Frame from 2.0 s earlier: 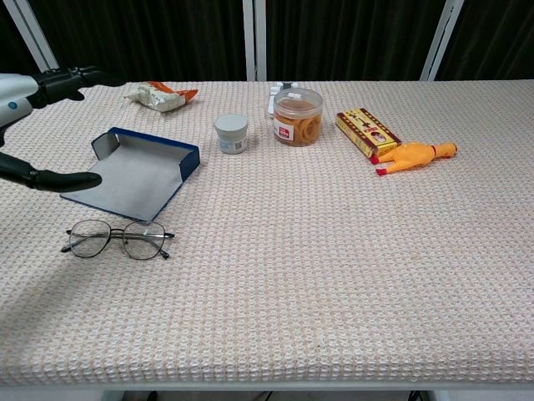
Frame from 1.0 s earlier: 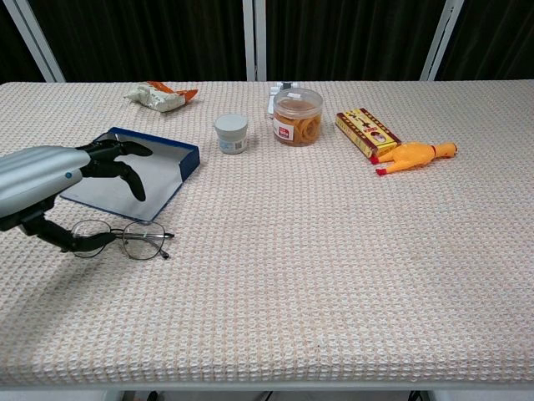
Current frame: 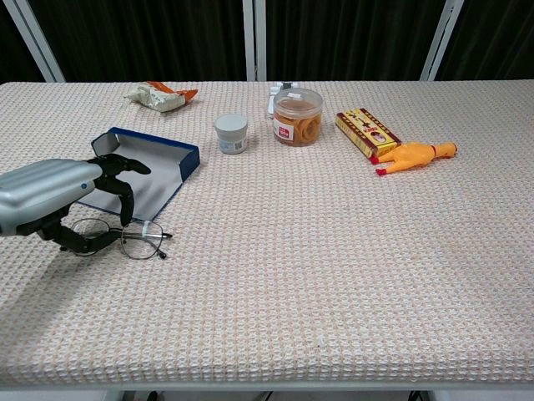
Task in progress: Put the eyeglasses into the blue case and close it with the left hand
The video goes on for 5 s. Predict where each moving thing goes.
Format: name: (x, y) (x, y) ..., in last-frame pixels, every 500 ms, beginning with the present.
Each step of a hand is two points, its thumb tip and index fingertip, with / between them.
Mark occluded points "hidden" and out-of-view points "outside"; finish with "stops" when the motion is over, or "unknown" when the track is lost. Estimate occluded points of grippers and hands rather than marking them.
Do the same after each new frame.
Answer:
wire-frame eyeglasses: (116, 239) (116, 227) (106, 200) (110, 151) (128, 148) (138, 160) (138, 160) (138, 160) (138, 159) (143, 155) (143, 155)
left robot hand: (120, 233)/(124, 225) (115, 219)/(117, 216) (103, 193)/(106, 190) (110, 144)/(113, 142) (128, 142)/(131, 139) (137, 152)/(141, 151) (134, 147)/(139, 146) (123, 148)/(129, 149) (134, 155)/(138, 155) (138, 155)/(142, 155) (119, 163)/(135, 144)

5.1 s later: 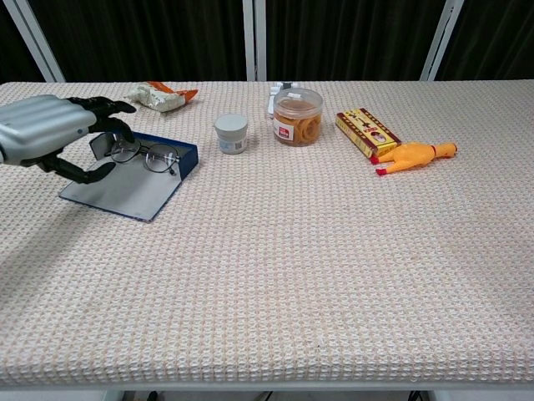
wire-frame eyeglasses: (143, 155) (143, 155) (143, 155) (143, 155) (143, 154) (144, 153) (144, 156) (140, 165) (116, 190) hidden hidden
blue glasses case: (133, 171) (133, 171) (133, 171) (133, 171) (133, 170) (134, 167) (136, 163) (131, 169) (103, 189) (106, 186) (114, 185)
left robot hand: (114, 165)/(133, 141) (89, 205)/(110, 161) (94, 214)/(123, 172) (93, 216)/(123, 183) (99, 208)/(125, 186) (102, 200)/(125, 185) (112, 183)/(119, 177) (109, 176)/(119, 163) (68, 175)/(79, 165) (102, 152)/(108, 160) (116, 151)/(121, 158)

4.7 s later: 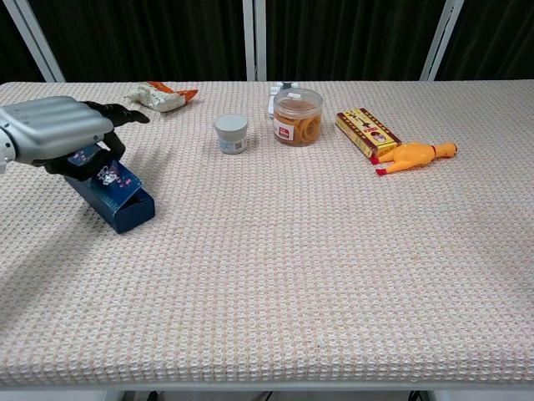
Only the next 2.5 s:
blue glasses case: (108, 187) (118, 183) (125, 181) stops
left robot hand: (108, 154)/(113, 160) (122, 149)/(126, 157) (134, 155)/(160, 124) (133, 158)/(173, 94) (122, 156)/(160, 79) outside

